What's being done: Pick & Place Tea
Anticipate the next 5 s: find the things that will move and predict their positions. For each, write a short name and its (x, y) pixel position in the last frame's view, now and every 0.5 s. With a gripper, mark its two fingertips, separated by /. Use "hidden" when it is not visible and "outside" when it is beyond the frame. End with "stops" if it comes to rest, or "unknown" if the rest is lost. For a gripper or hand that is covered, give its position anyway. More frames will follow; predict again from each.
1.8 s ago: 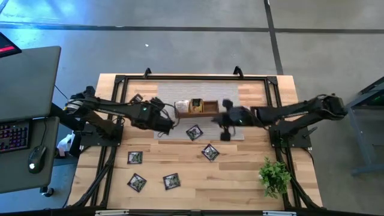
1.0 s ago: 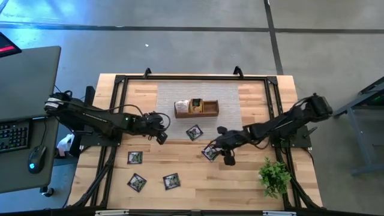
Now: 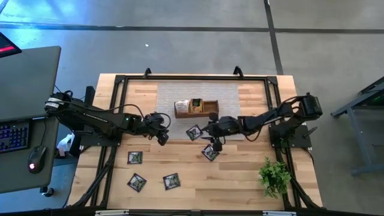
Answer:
dark tea bag packet: (211, 152) (211, 152) (211, 152) (214, 153) (215, 154) (214, 153) (215, 147) (215, 116) (211, 109) stops
robot's right gripper: (200, 137)/(200, 131) (196, 140)/(195, 134) (208, 155)/(206, 149) (213, 154)/(213, 148) (219, 157)/(222, 151) (219, 155)/(222, 150) (220, 147)/(220, 147) (217, 108)/(217, 108) (210, 100)/(210, 100) (208, 99)/(208, 99) (209, 98)/(209, 98)

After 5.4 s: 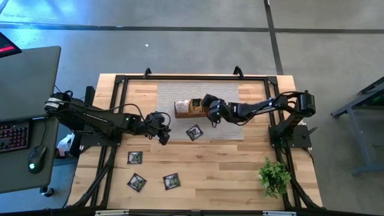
robot's right gripper: (211, 98)/(209, 97) (207, 103)/(206, 102) (209, 105)/(208, 104) (200, 140)/(199, 137) (195, 140)/(194, 133) (191, 138)/(189, 132) (194, 134)/(192, 128) (195, 133)/(194, 131) (194, 125)/(194, 125) (192, 135)/(190, 129) (193, 135)/(192, 128)

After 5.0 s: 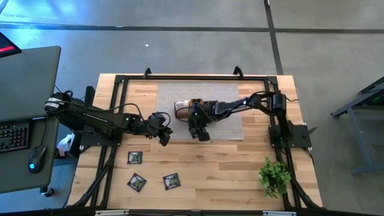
dark tea bag packet: (196, 131) (201, 137) (202, 138) (202, 138) (201, 137) (201, 137) (203, 139) stops
robot's right gripper: (193, 135)/(192, 128) (194, 130)/(193, 129) (199, 128)/(199, 128) (198, 147)/(195, 141) (201, 145)/(197, 140) (197, 142)/(196, 141) (193, 137)/(193, 137) (197, 141)/(196, 139) (202, 143)/(198, 136) (203, 144)/(198, 138) (202, 142)/(202, 142)

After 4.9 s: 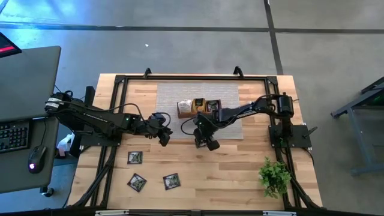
dark tea bag packet: (203, 140) (205, 131) (209, 107) (211, 105) (207, 108) (203, 112) (203, 121) (203, 124) (202, 128) (202, 137) (202, 137)
robot's left gripper: (171, 130)/(173, 133) (171, 130)/(173, 133) (171, 130)/(173, 132) (171, 128)/(173, 131) (172, 128)/(174, 131) (172, 128)/(174, 131) (172, 128)/(174, 130) (172, 126)/(174, 129) (172, 122)/(174, 125) (172, 123)/(174, 125) (184, 135)/(186, 135)
robot's right gripper: (203, 142)/(202, 140) (198, 131)/(198, 131) (208, 105)/(208, 105) (210, 99)/(210, 99) (211, 99)/(212, 99) (209, 101)/(212, 99) (199, 126)/(200, 123) (203, 128)/(205, 123) (206, 131)/(206, 131) (204, 141)/(204, 141) (205, 141)/(205, 141)

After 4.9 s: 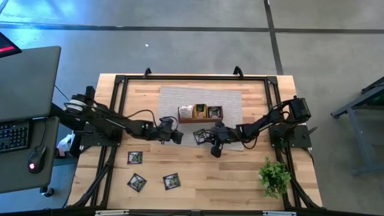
dark tea bag packet: (202, 137) (202, 137) (202, 137) (202, 137) (202, 137) (203, 137) (202, 138) (201, 141) (200, 142) (200, 143) (200, 145)
robot's left gripper: (181, 134)/(184, 135) (192, 136)/(195, 136) (195, 134)/(197, 134) (195, 136)/(198, 136) (197, 135)/(199, 136) (195, 134)/(197, 134) (195, 135)/(198, 135) (196, 139)/(198, 139) (195, 139)/(197, 140) (191, 141)/(194, 141) (191, 139)/(194, 140)
robot's right gripper: (204, 141)/(204, 141) (205, 142)/(205, 142) (205, 142)/(205, 142) (205, 142)/(205, 142) (204, 142)/(204, 142) (211, 133)/(211, 133) (206, 134)/(206, 134) (206, 138)/(206, 138) stops

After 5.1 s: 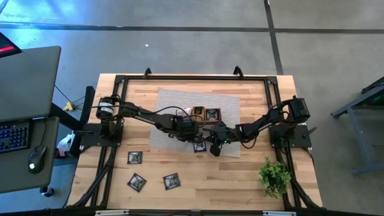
dark tea bag packet: (200, 146) (204, 146) (205, 146) hidden hidden hidden hidden (210, 112) stops
robot's left gripper: (190, 139)/(193, 140) (198, 145)/(201, 145) (199, 144)/(200, 144) (199, 136)/(199, 136) (211, 110)/(211, 110) (210, 113)/(210, 113) (208, 109)/(210, 113) (190, 106)/(193, 111) (159, 134)/(163, 138) (159, 162)/(161, 167) (172, 178)/(171, 183)
robot's right gripper: (206, 141)/(206, 141) (206, 140)/(206, 140) (206, 140)/(206, 140) (208, 137)/(208, 137) (233, 125)/(233, 125) (233, 125)/(233, 125) (233, 125)/(233, 125) (231, 125)/(231, 125) (216, 135)/(216, 135) (193, 159)/(193, 159) (184, 172)/(184, 172)

